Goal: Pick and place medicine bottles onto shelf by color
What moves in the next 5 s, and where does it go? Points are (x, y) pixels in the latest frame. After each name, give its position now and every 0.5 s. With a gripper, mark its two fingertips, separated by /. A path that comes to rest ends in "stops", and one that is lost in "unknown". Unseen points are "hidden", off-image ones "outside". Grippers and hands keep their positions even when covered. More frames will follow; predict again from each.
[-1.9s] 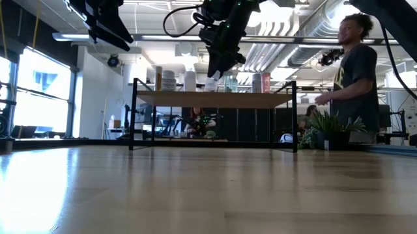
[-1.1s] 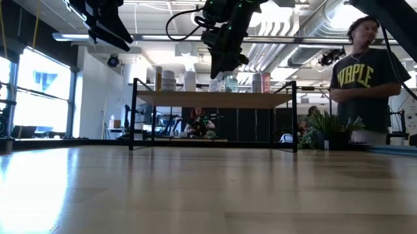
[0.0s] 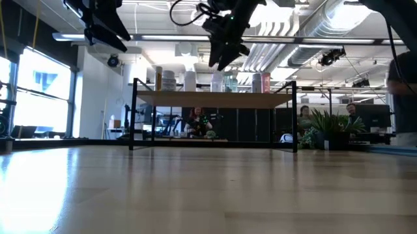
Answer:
robot's left gripper: (127, 51)/(130, 41) (109, 52)/(111, 37) (81, 38)/(81, 11) (5, 14)/outside outside outside outside outside outside outside outside
robot's right gripper: (210, 66)/(218, 70) (217, 43)/(225, 49) (232, 39)/(239, 44) (241, 44)/(247, 47) stops

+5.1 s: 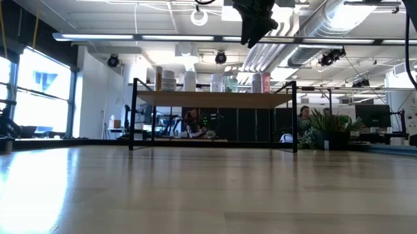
light pink medicine bottle: hidden hidden hidden (169, 45) (177, 57) (179, 66) (173, 72) (171, 78) (172, 80) (173, 82) (175, 82)
robot's left gripper: outside (106, 44)/(107, 38) (148, 44)/(150, 42) (167, 44)/(168, 43) (182, 54)/(183, 52) (180, 63)/(180, 61) (171, 66)/(172, 64) (168, 76)/(169, 74) (170, 80)/(172, 79) (172, 81)/(173, 79) (174, 78)/(175, 76)

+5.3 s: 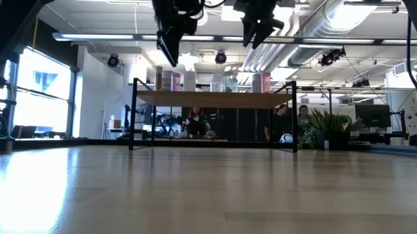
robot's left gripper: (175, 67)/(176, 64) (171, 33)/(173, 27) (156, 38)/(156, 30) (145, 47)/(145, 37) (143, 55)/(141, 45) (134, 67)/(130, 57) stops
robot's right gripper: (245, 47)/(253, 49) (244, 24)/(251, 29) (244, 20)/(250, 29) outside/(275, 12) (311, 2)/(311, 16) (322, 21)/(319, 37) (317, 42)/(312, 57) (320, 65)/(315, 79) stops

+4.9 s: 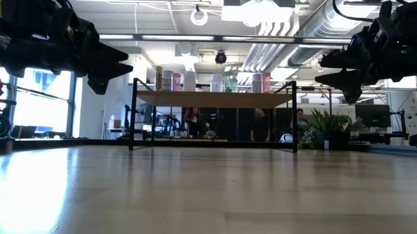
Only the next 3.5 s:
robot's left gripper: (132, 67)/(128, 57) (126, 40)/(120, 28) (109, 7)/outside (106, 3)/outside stops

